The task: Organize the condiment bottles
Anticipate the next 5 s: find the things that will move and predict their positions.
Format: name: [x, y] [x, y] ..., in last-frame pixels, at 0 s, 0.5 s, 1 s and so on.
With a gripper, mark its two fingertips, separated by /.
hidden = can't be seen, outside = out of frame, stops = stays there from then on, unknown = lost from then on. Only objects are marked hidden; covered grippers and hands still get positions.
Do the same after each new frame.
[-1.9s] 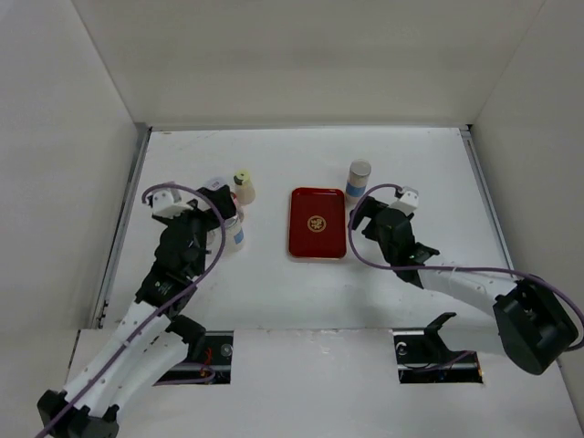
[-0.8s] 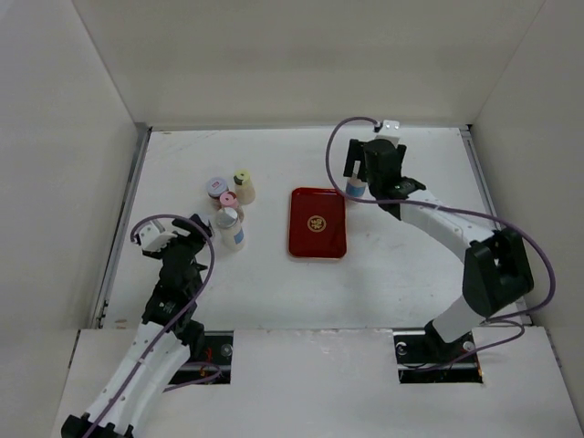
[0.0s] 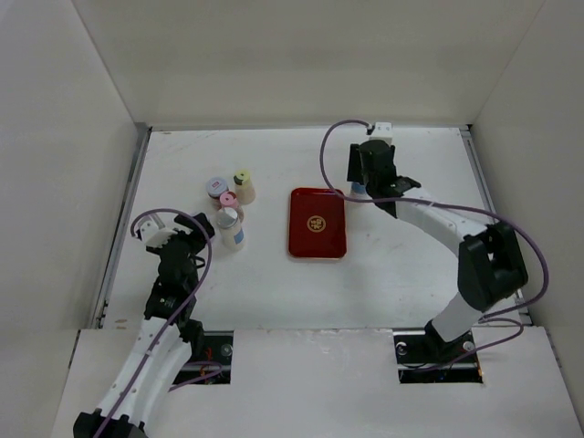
tall blue-label shaker with grey lid: [360, 178] [341, 185] [335, 190] stops
tall blue-label shaker with shiny silver lid: [231, 229] [231, 229] [231, 229] [231, 229] [231, 229] [241, 219] [271, 196] [296, 185] [307, 186] stops
robot's left gripper: [181, 230]/[200, 214] [187, 228]/[207, 212] [191, 229]/[214, 214] [197, 218]/[223, 204] [207, 212]/[236, 204] [217, 216]/[237, 212] [242, 183]/[264, 181] [285, 168]/[306, 168] [295, 169]/[320, 171] [249, 168]/[281, 164] [215, 199]/[243, 193]
robot's right gripper: [354, 166]/[376, 166] [327, 172]/[348, 170] [323, 180]/[348, 178] [338, 183]/[368, 186] [394, 207]/[414, 223] [386, 205]/[405, 220] [382, 208]/[401, 223] [380, 208]/[399, 223] [381, 206]/[399, 221] [381, 207]/[399, 221] [380, 209]/[394, 218]

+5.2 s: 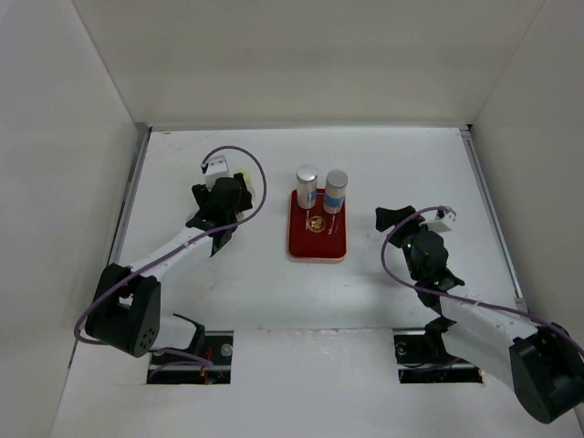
yellow-capped bottle: [244, 187] [244, 187] hidden [244, 187] [244, 187] hidden hidden hidden hidden [326, 227] hidden
robot's left gripper: [214, 200]/[239, 194] [221, 200]/[235, 196] [266, 190]/[282, 189] [293, 199]/[309, 200] [294, 200]/[319, 203] [243, 180]/[268, 175] [235, 180]/[257, 176] [243, 181]/[258, 178] [260, 206]/[276, 207] [313, 221]/[328, 224] [326, 210]/[341, 212]

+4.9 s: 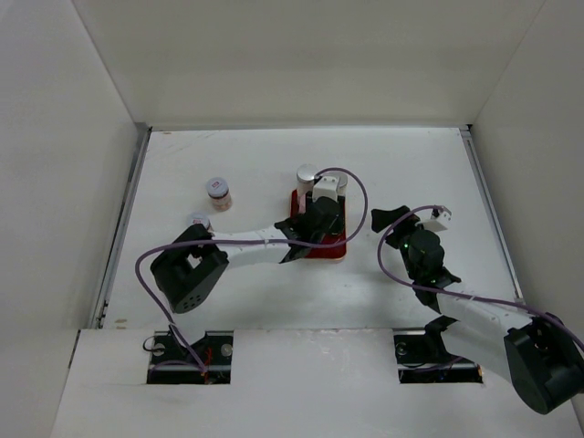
short white-lidded jar: [201, 229] [201, 229] [201, 229] hidden hidden hidden hidden hidden [332, 235] stops
robot's left gripper: [326, 212]/[340, 214] [323, 208]/[350, 214] [225, 200]/[256, 190] [184, 226]/[211, 208] [190, 225]/[208, 213] [267, 220]/[289, 219] [310, 220]/[331, 223] [321, 225]/[344, 229] [287, 202]/[318, 203] [199, 195]/[225, 182] [204, 189]/[229, 177]

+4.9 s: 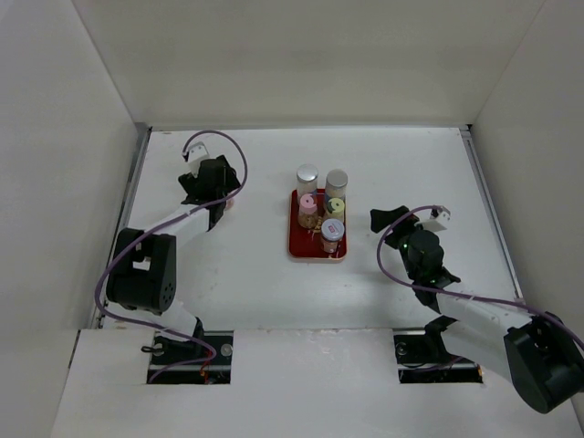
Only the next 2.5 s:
short white-lidded jar: [218, 193] [218, 193] hidden hidden [302, 232] [302, 232]
robot's left gripper: [202, 189]/[227, 177] [210, 188]/[228, 180] [273, 205]/[295, 205] [291, 217]/[312, 218] [283, 208]/[317, 208] [242, 208]/[272, 199]

